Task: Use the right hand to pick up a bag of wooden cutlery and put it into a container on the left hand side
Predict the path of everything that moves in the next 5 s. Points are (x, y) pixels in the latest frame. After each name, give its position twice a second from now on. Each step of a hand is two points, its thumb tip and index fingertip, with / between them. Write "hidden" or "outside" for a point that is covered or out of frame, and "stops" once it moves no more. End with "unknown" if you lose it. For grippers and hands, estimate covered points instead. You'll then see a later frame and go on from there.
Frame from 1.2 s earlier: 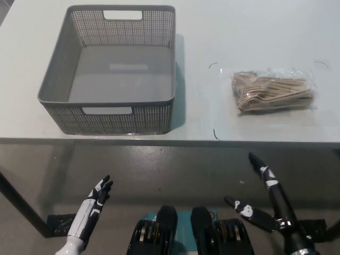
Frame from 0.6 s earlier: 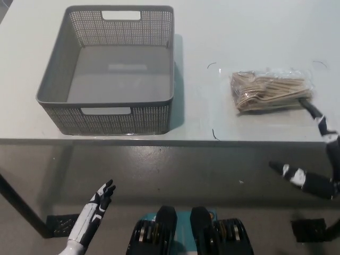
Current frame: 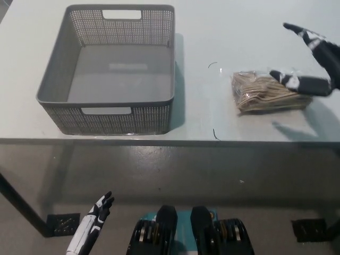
clear bag of wooden cutlery: (273, 91) (274, 92) (273, 92) (273, 92) (273, 92) (273, 92) (273, 92) (273, 92) (268, 91) (266, 81) (266, 70)
left hand: (107, 209)/(114, 198) (107, 210)/(114, 199) (109, 208)/(115, 197) (110, 208)/(116, 198) (110, 210)/(116, 199) (111, 211)/(117, 201) (112, 211)/(118, 201) (113, 212)/(119, 201) (118, 212)/(123, 201) (120, 212)/(125, 201) (122, 210)/(126, 200)
right hand: (270, 73)/(284, 24) (259, 73)/(262, 35) (260, 100)/(256, 68) (264, 106)/(259, 76) (270, 108)/(265, 78) (276, 100)/(271, 69) (281, 105)/(278, 75) (281, 110)/(280, 81) (274, 104)/(274, 79) (272, 94)/(274, 70) (271, 82)/(276, 59)

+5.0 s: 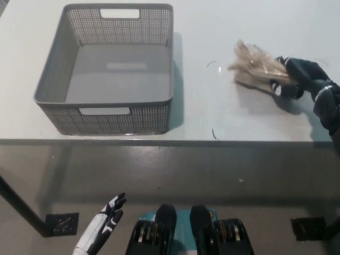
clear bag of wooden cutlery: (266, 70) (243, 16) (178, 10) (100, 19) (99, 38) (112, 90) stops
left hand: (122, 210)/(126, 200) (120, 209)/(124, 197) (121, 211)/(124, 200) (126, 218)/(128, 207) (130, 223)/(132, 211) (131, 224)/(132, 212) (132, 224)/(133, 211) (131, 222)/(132, 210) (126, 217)/(127, 205) (119, 212)/(122, 202) (117, 209)/(120, 199)
right hand: (271, 82)/(276, 59) (244, 22)/(260, 0) (179, 14)/(197, 0) (107, 27)/(119, 1) (109, 40)/(119, 5) (117, 47)/(139, 0) (175, 42)/(212, 0) (239, 66)/(285, 21) (262, 177)/(299, 125) (247, 228)/(272, 193) (247, 222)/(269, 190)

